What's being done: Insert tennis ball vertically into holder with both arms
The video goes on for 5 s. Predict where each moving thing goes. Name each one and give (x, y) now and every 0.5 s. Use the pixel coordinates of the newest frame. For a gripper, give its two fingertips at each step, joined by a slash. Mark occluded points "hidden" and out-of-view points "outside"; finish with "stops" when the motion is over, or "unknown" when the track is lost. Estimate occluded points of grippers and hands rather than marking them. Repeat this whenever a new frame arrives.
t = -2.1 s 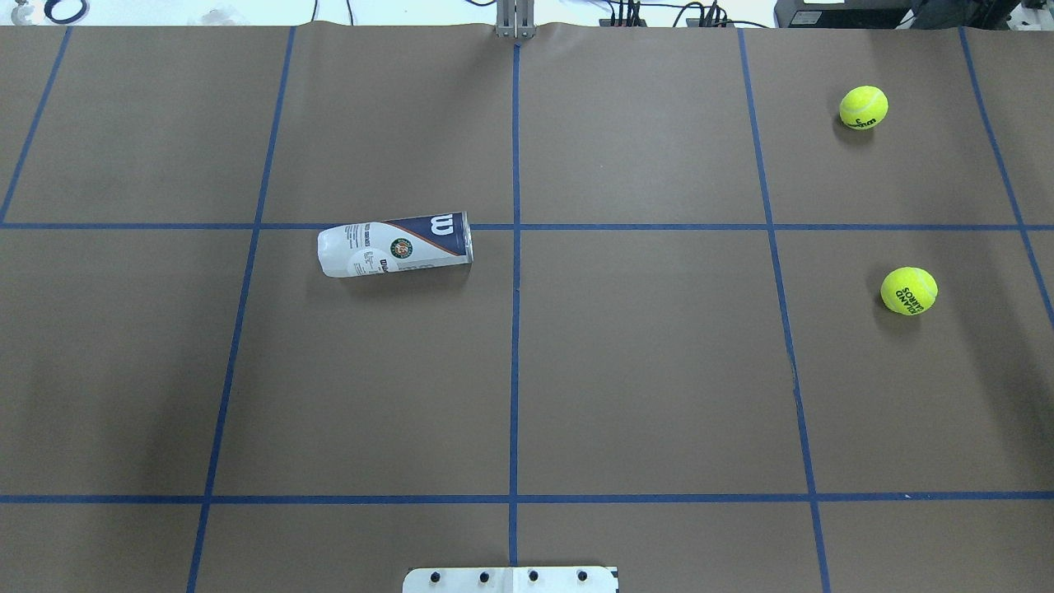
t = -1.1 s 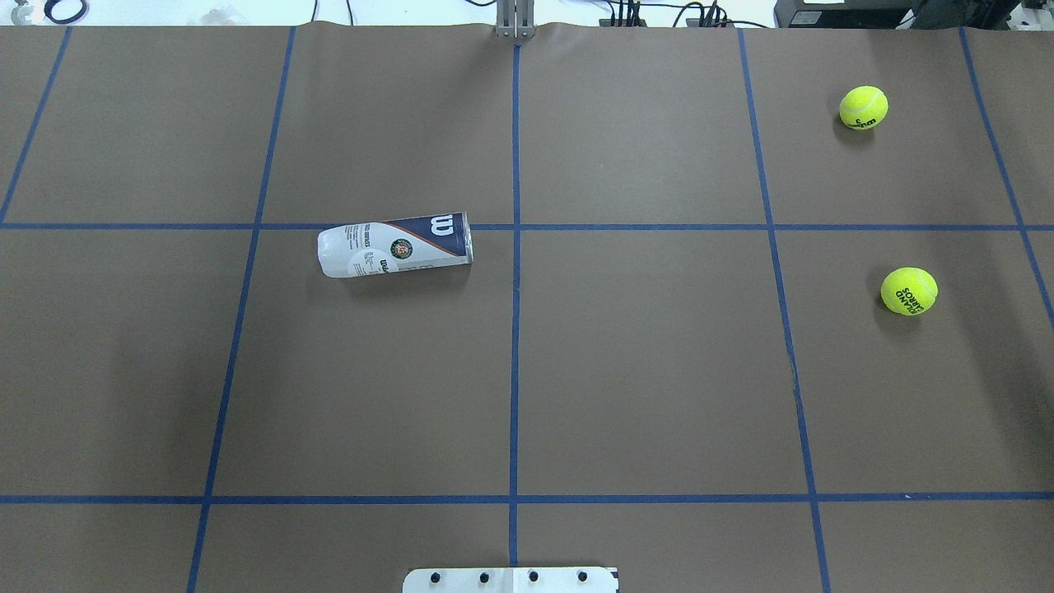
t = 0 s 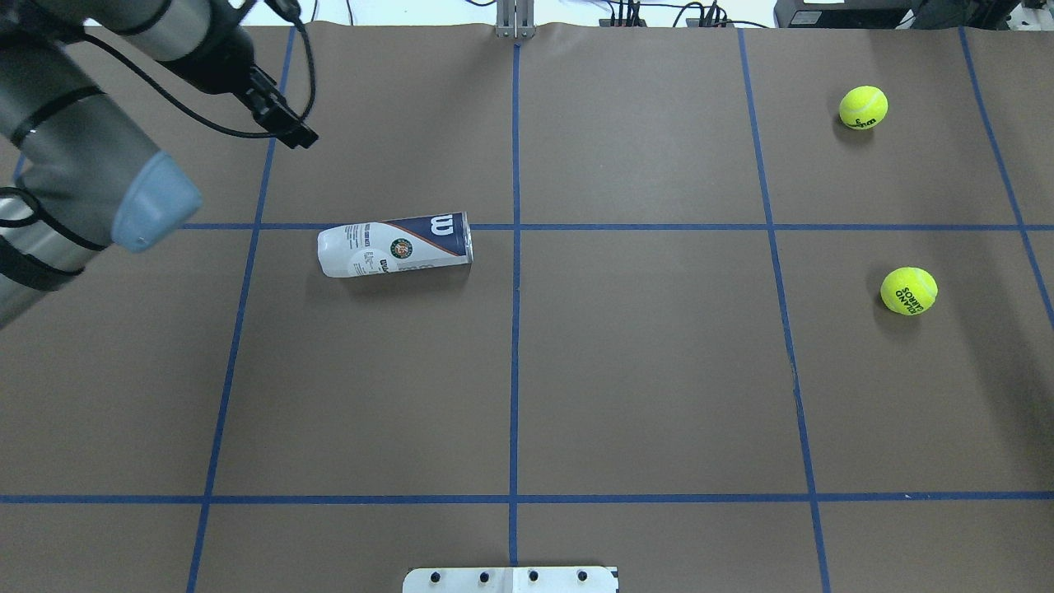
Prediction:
white and navy tennis ball can: (395, 245) (395, 245) (395, 245) (395, 245) (395, 245) (396, 245) (402, 244) (403, 242) (405, 241) (439, 218) (481, 191)
robot's left gripper: (275, 94)/(312, 143) (424, 160)/(453, 218) (453, 182)/(469, 243) (456, 203)/(467, 262) (455, 203)/(465, 261) (455, 207)/(465, 264) (463, 208)/(472, 265) (461, 211)/(469, 267) (463, 213)/(471, 264) (483, 168)/(498, 217) (530, 112)/(571, 155)

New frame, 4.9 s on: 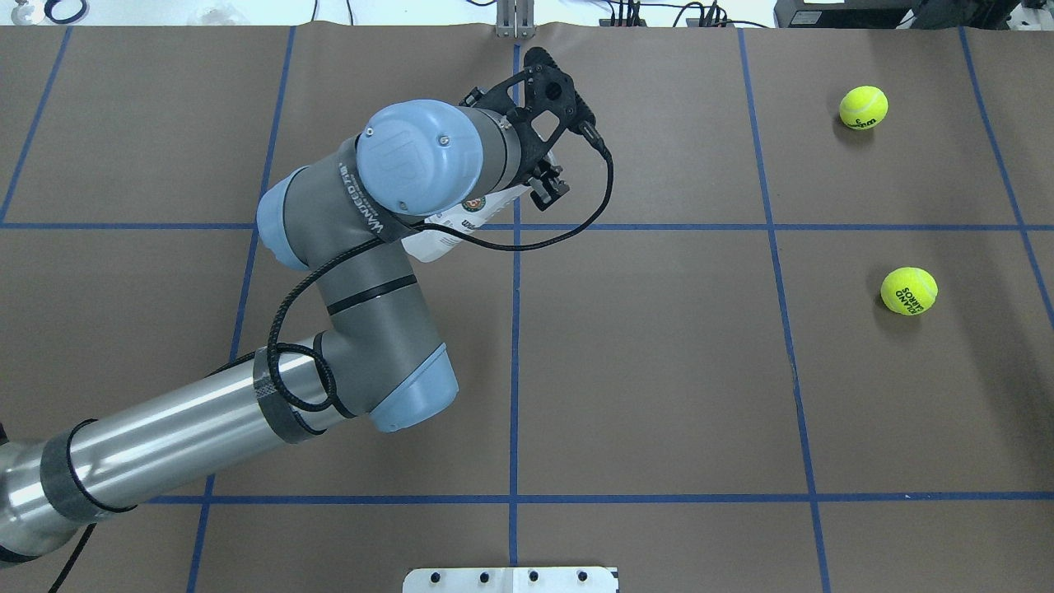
white and navy tennis ball can: (471, 203) (507, 161) (492, 137) (497, 190) (504, 183) (499, 190) (497, 196) (498, 203) (493, 203) (489, 205) (483, 205)
robot's left gripper: (516, 126)/(550, 172) (520, 78)/(570, 114) (470, 65)/(523, 95) (480, 131)/(532, 165) (486, 126)/(536, 158) (480, 136)/(529, 167) (481, 141)/(529, 172) (481, 148)/(529, 177) (474, 150)/(523, 179) (468, 150)/(521, 182) (461, 143)/(521, 177)

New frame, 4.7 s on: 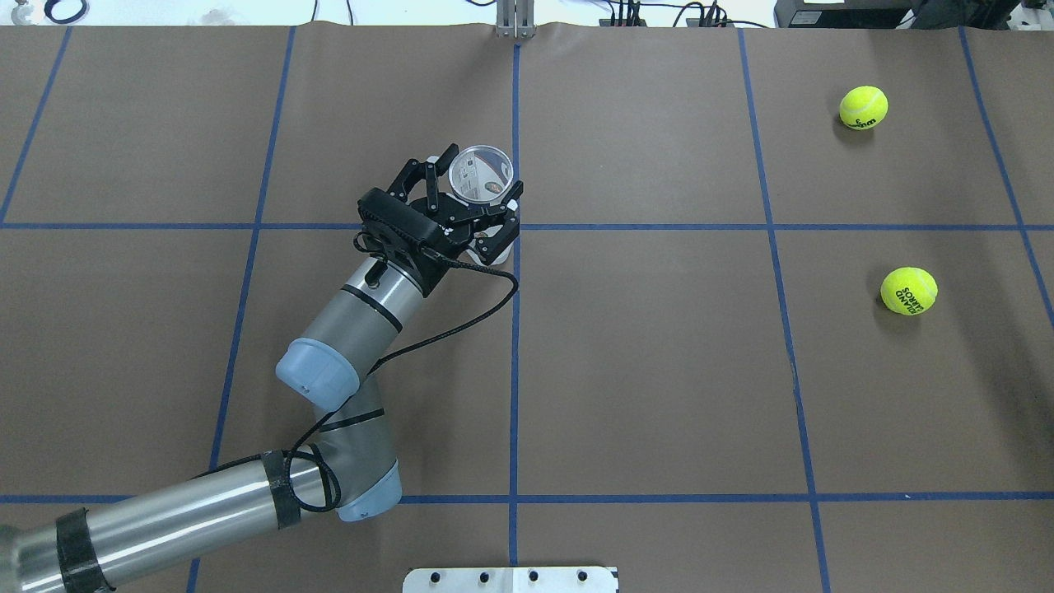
robot's left gripper: (461, 149)/(520, 182) (461, 129)/(524, 163) (417, 74)/(487, 110) (363, 127)/(429, 157) (327, 212)/(386, 237) (375, 251)/(428, 270) stops
robot's right gripper: outside outside outside outside outside outside (972, 219)/(1036, 223) (914, 257)/(974, 252) (892, 270)/(946, 262) (881, 270)/(934, 261) (878, 278)/(930, 269)

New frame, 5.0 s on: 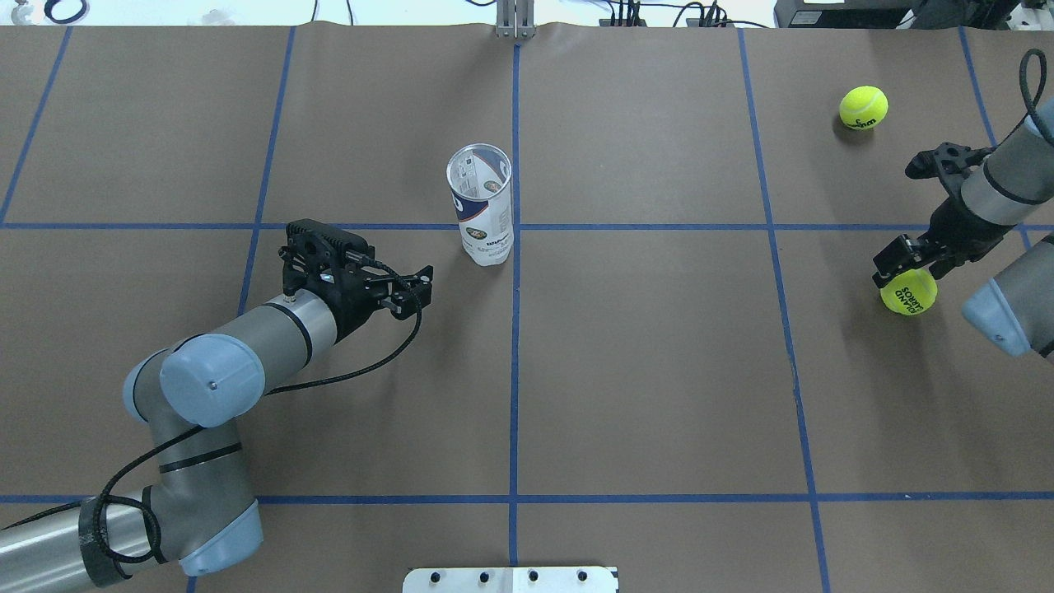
yellow Roland Garros tennis ball: (907, 292) (905, 284) (903, 276) (869, 232) (819, 183) (760, 160) (721, 158) (696, 154) (683, 150) (663, 136) (614, 114)
robot's left gripper: (375, 253)/(429, 271) (376, 253)/(429, 271) (382, 253)/(435, 272) (397, 253)/(450, 271) (419, 257)/(468, 273) (440, 249)/(495, 267) (455, 239)/(511, 259) (447, 216)/(504, 236) (454, 208)/(510, 228) stops
robot's right gripper: (878, 278)/(930, 269) (875, 286)/(925, 278) (876, 279)/(913, 274) (859, 226)/(896, 228) (794, 171)/(833, 180) (733, 147)/(774, 160) (696, 145)/(737, 158) (670, 142)/(712, 155) (658, 139)/(700, 152) (641, 127)/(685, 140) (591, 93)/(638, 110)

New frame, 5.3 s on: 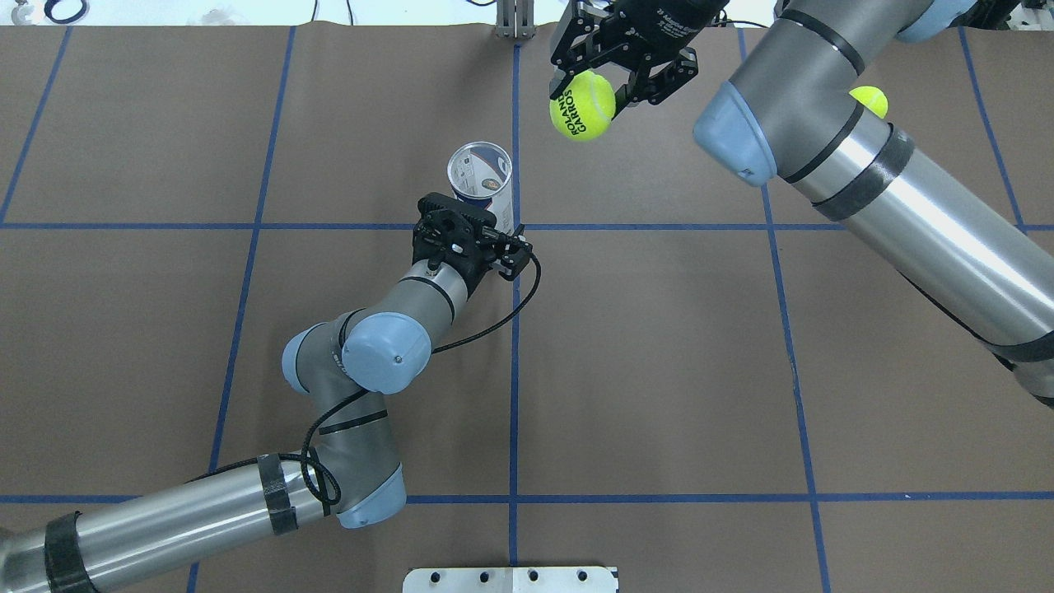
yellow Roland Garros tennis ball: (581, 105) (544, 118) (504, 125) (497, 134) hidden hidden hidden hidden hidden hidden hidden
robot's right gripper: (556, 91)/(605, 109) (518, 103)/(569, 120) (477, 111)/(529, 126) (470, 119)/(521, 133) (463, 116)/(523, 132) (456, 110)/(527, 131) (492, 83)/(562, 102) (617, 47)/(680, 55) (771, 40)/(830, 30) (855, 72)/(906, 51) (855, 100)/(904, 75)

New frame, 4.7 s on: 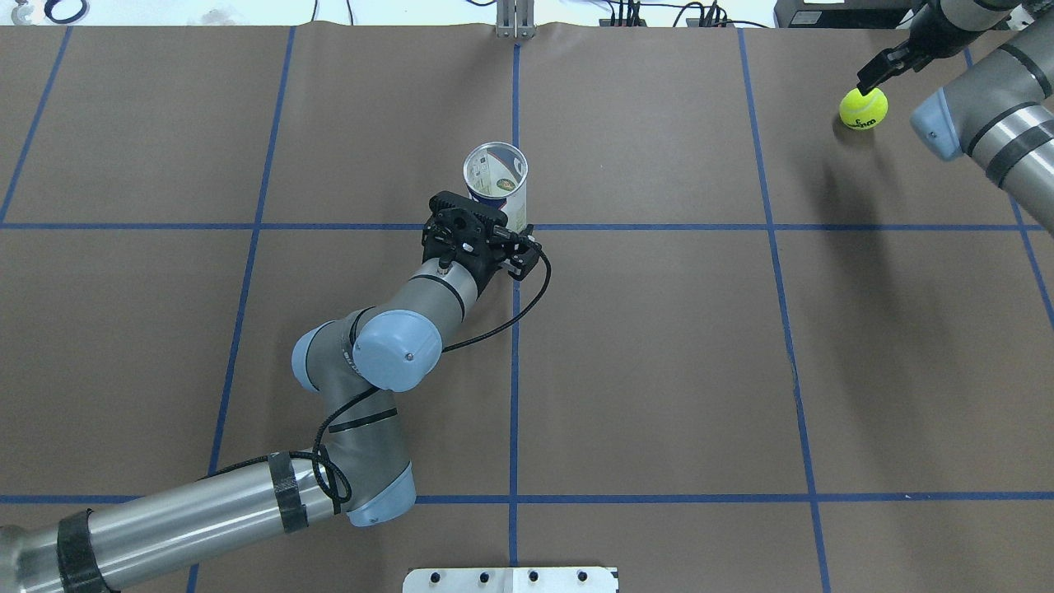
yellow Wilson tennis ball: (863, 109) (863, 109) (863, 109) (857, 98) (803, 63) (679, 38) (554, 53) (503, 90) (489, 114) (495, 125) (500, 135)
robot's right gripper: (861, 86)/(911, 63) (850, 108)/(898, 82) (847, 119)/(894, 92) (846, 112)/(878, 94) (807, 62)/(841, 50) (664, 35)/(703, 39) (528, 40)/(572, 56) (478, 79)/(524, 96) (462, 107)/(510, 123) (473, 116)/(521, 132) (479, 123)/(526, 138)

